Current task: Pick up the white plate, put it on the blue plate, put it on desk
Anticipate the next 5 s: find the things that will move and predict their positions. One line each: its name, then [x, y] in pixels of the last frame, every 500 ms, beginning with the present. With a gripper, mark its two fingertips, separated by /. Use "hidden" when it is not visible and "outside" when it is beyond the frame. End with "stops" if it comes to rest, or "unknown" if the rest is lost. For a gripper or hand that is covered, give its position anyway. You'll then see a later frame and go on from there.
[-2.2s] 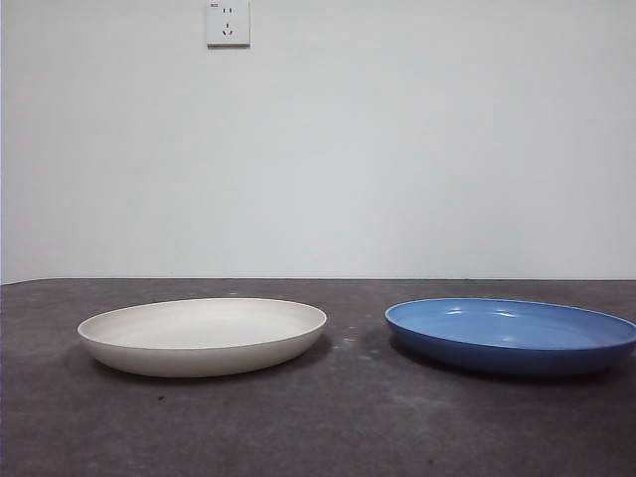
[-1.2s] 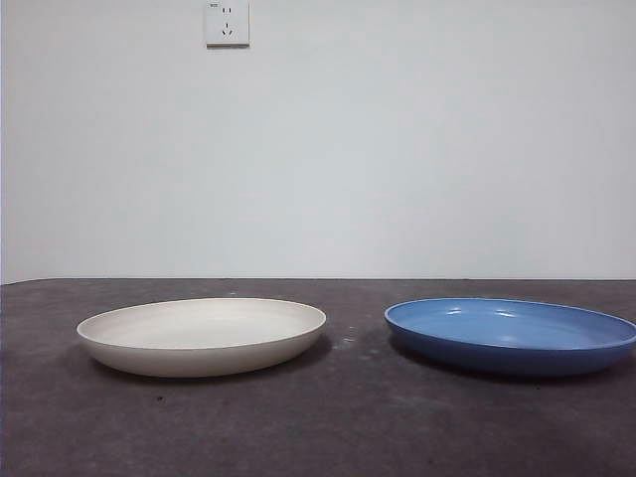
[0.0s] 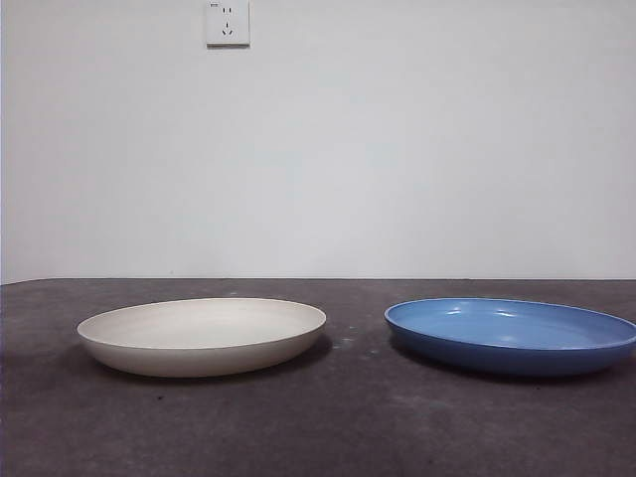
white plate: [202, 336] [202, 336] [202, 336] [202, 336] [202, 336] [202, 336] [202, 336] [202, 336] [207, 337] [215, 290] [241, 219]
left gripper: outside outside outside [11, 112]/[77, 74] [53, 194]/[124, 165] [71, 275]/[142, 255] [82, 317]/[150, 299] [90, 335]/[145, 323] [108, 331]/[124, 331] [118, 278]/[127, 280] [145, 206]/[153, 208]

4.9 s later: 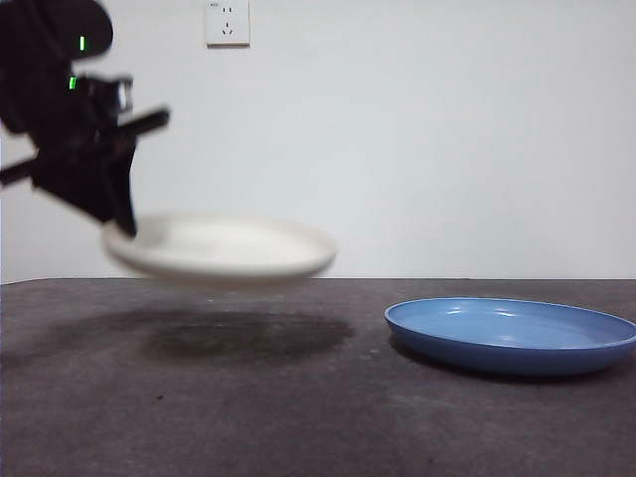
white plate: [220, 249] [317, 182] [428, 175] [493, 239] [502, 303] [507, 320] stops
left gripper: [124, 234]/[133, 236] [215, 175]/[223, 175] [317, 175]/[325, 173] [377, 233]/[385, 231] [383, 285]/[399, 281] [381, 297]/[422, 283] [376, 253]/[418, 237] outside [190, 22]/[213, 0] [179, 38]/[206, 0] [179, 38]/[206, 0]

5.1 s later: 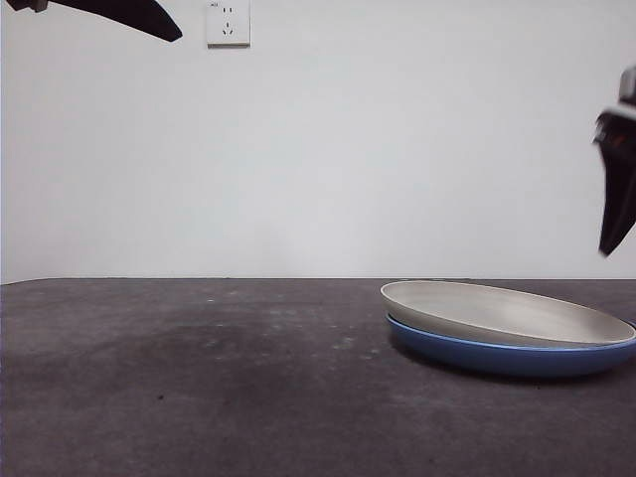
white plate: [507, 321] [507, 321] [507, 321] [507, 322] [504, 319] [490, 301] [436, 246] [358, 231] [323, 282] [318, 317] [320, 320]
blue plate: [513, 338] [513, 338] [513, 338] [513, 338] [510, 335] [497, 317] [442, 262] [364, 248] [329, 299] [324, 333] [325, 335]
right gripper: [603, 254]/[634, 275] [590, 316]/[634, 334] [600, 335]/[632, 342] [609, 336]/[625, 337] [605, 324]/[618, 326] [588, 293]/[601, 296] [534, 244]/[546, 247] [458, 231]/[468, 235] [424, 281]/[434, 284] [410, 311]/[435, 320] [401, 289]/[445, 308]

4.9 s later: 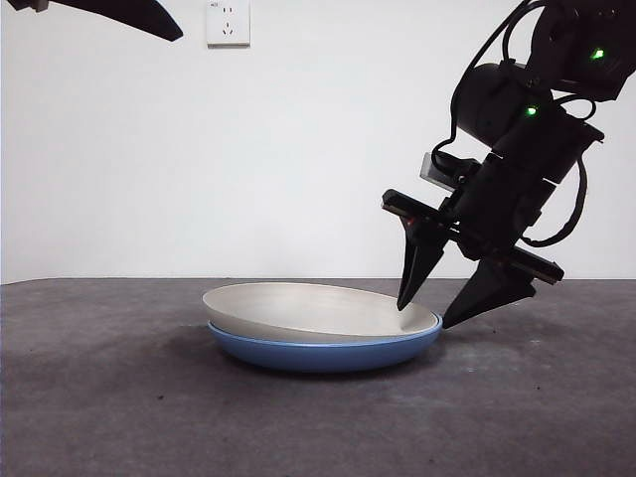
left gripper: [180, 38]/[206, 0] [180, 38]/[206, 0] [180, 38]/[206, 0] [180, 38]/[206, 0] [180, 38]/[206, 0] [191, 15]/[200, 0] [194, 10]/[200, 0] [194, 10]/[200, 0] outside outside outside
right gripper: [399, 309]/[443, 327] [407, 212]/[454, 234] [467, 83]/[517, 114] [554, 3]/[599, 63] [555, 0]/[599, 60] [567, 20]/[578, 34] [560, 21]/[566, 29] [554, 18]/[559, 27] stops

